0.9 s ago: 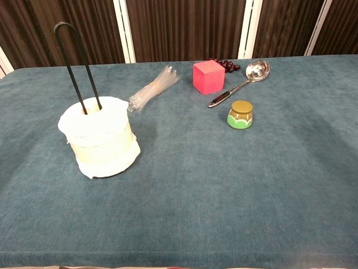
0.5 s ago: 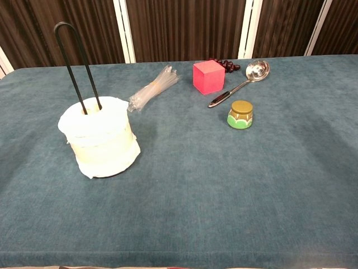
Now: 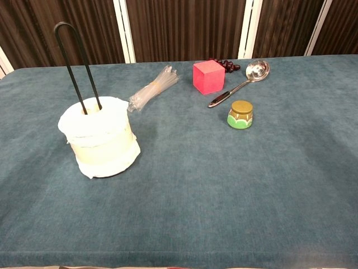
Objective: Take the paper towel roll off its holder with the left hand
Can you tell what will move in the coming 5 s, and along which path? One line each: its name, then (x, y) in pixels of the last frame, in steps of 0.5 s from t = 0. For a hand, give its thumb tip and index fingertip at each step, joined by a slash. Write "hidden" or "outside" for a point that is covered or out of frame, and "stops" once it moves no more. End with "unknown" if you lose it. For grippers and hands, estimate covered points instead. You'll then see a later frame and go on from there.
white paper towel roll: (101, 137) (101, 137) (105, 137) (122, 134) (124, 129) (104, 67) hidden (0, 25) (0, 93) (1, 137) (0, 142)
black wire towel holder: (95, 113) (95, 113) (99, 112) (118, 111) (122, 112) stops
left robot hand: outside (44, 154)/(50, 101) (79, 158)/(80, 106) (109, 151)/(105, 101) (114, 134)/(108, 93) (92, 70)/(84, 21) outside outside outside outside outside

